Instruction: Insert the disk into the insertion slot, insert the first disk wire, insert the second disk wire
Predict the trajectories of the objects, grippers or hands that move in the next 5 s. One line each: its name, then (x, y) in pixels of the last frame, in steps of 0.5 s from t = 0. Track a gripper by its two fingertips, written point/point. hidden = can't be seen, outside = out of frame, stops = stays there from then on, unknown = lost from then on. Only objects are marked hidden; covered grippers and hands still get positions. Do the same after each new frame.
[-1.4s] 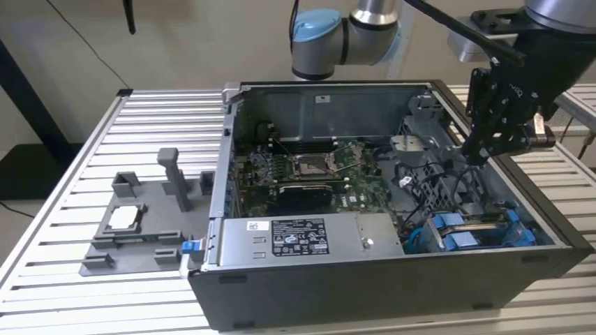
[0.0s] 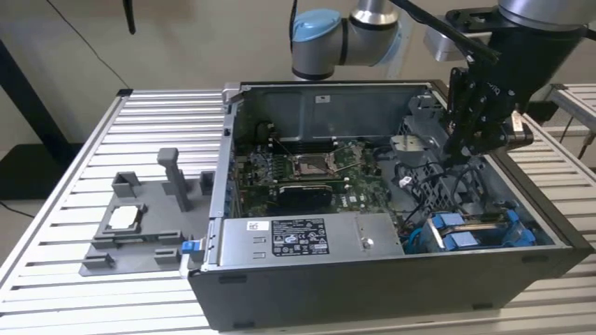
gripper: (450, 153)/(456, 162) (444, 154)/(449, 164) (442, 156)/(448, 165) (439, 159)/(445, 168) (436, 160)/(443, 170) (437, 164)/(440, 169) (438, 168)/(441, 171) stops

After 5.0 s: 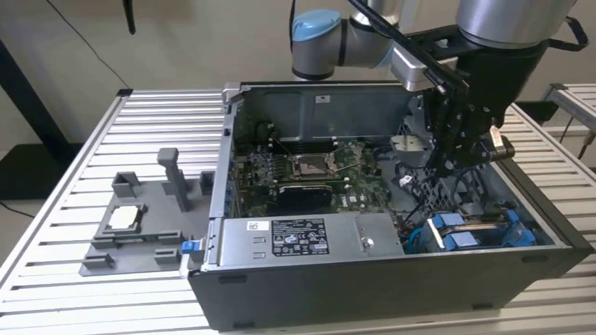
gripper: (436, 167)/(441, 174) (440, 174)/(442, 177) (443, 180)/(446, 184) (444, 181)/(447, 187) (443, 182)/(449, 190) (446, 177)/(452, 185) (444, 171)/(450, 179) (444, 162)/(450, 170) (438, 159)/(444, 166) (432, 161)/(438, 168) (434, 162)/(440, 169)

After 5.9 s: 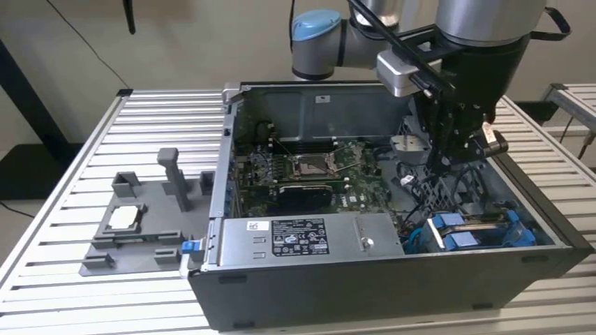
gripper: (435, 165)/(440, 171) (437, 168)/(439, 171) (439, 173)/(442, 176) (440, 178)/(443, 181) (438, 180)/(445, 188) (438, 183)/(444, 190) (440, 177)/(446, 184) (442, 173)/(448, 181) (441, 168)/(447, 175) (437, 162)/(443, 169) (435, 161)/(441, 168)

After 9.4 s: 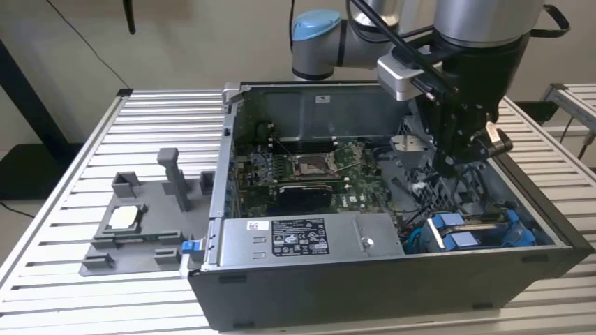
gripper: (439, 166)/(444, 171) (443, 168)/(445, 170) (442, 167)/(446, 171) (442, 168)/(448, 174) (442, 169)/(450, 176) (441, 170)/(452, 181) (444, 173)/(450, 179) (445, 173)/(450, 179) (449, 178)/(452, 181) (455, 186)/(458, 190) (460, 193)/(463, 197)

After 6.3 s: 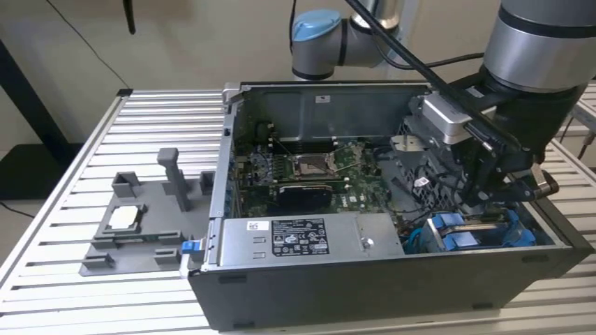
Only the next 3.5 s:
gripper: (470, 198)/(473, 201) (467, 198)/(471, 201) (467, 198)/(470, 202) (465, 203)/(468, 206) (468, 207)/(471, 210) (472, 210)/(475, 214) stops

